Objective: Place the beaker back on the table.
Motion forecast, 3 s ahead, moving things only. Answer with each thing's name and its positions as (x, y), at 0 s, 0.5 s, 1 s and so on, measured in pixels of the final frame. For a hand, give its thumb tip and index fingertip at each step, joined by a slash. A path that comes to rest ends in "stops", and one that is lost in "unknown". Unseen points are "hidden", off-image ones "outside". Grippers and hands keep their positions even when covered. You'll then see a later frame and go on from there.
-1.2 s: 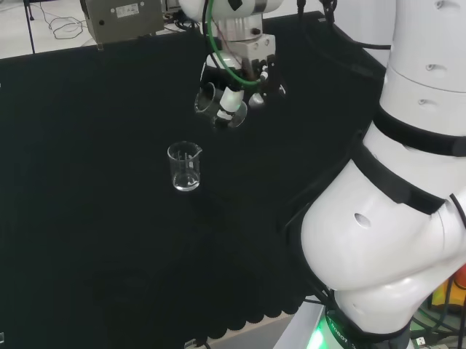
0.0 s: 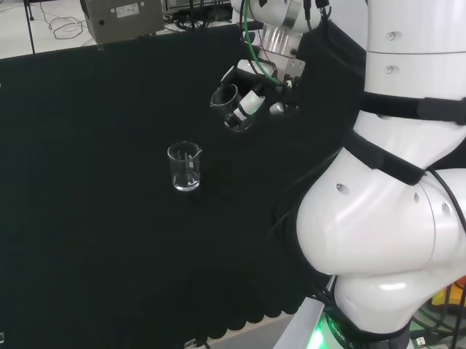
clear glass beaker: (232, 108) (229, 116) (230, 121) (233, 122) stops
five-fingered robot hand: (228, 123)/(221, 92) (226, 129)/(220, 101) (228, 133)/(221, 105) (231, 135)/(224, 107) (229, 135)/(218, 108) (229, 129)/(217, 100) (227, 111)/(218, 75)

